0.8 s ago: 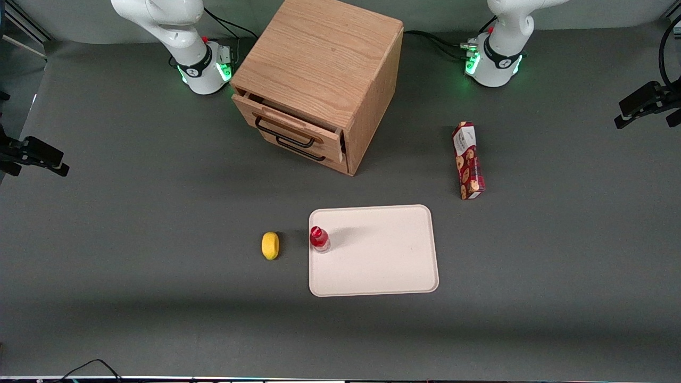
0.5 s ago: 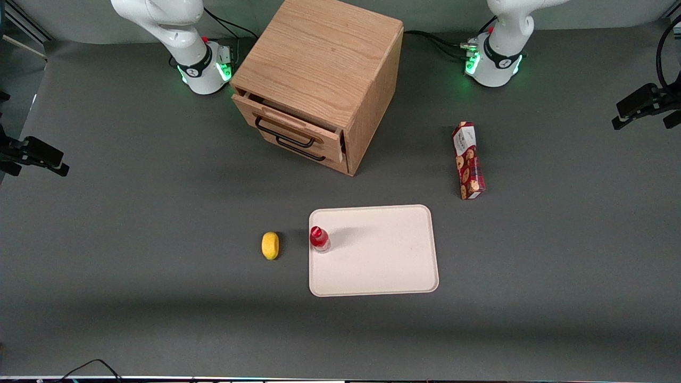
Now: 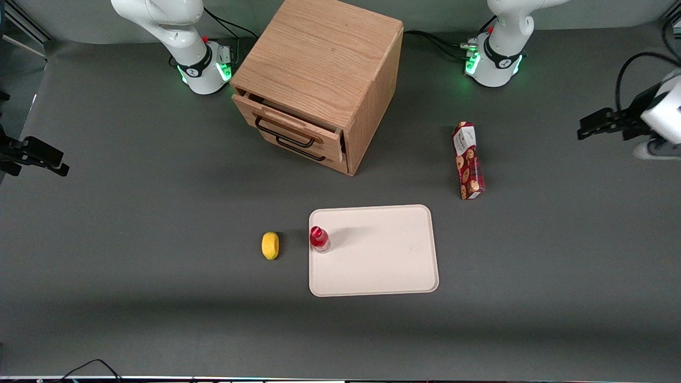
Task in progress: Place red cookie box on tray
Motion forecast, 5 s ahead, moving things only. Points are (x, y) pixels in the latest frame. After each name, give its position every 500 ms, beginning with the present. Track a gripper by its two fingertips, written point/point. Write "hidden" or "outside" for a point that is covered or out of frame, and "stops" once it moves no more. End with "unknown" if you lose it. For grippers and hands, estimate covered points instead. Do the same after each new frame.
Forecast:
red cookie box: (468, 161) (468, 161) (468, 161) (468, 161) (468, 161) (468, 161) (471, 167) (476, 196) (453, 230) (430, 245) (425, 246)
gripper: (579, 137)/(621, 137) (534, 165)/(568, 161) (485, 167)/(515, 164) (470, 161)/(498, 157) (458, 160)/(483, 156) (464, 161)/(470, 160) (468, 166)/(470, 166) (473, 189)/(475, 189) (450, 232)/(452, 232) (429, 245)/(431, 245) (424, 244)/(427, 244)

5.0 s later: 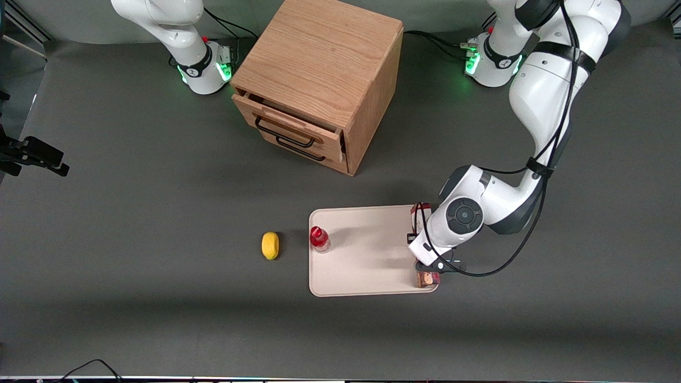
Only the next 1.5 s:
gripper: (424, 245)/(426, 245) (420, 249)/(440, 249) (472, 233)/(508, 231) (550, 175)/(594, 173)

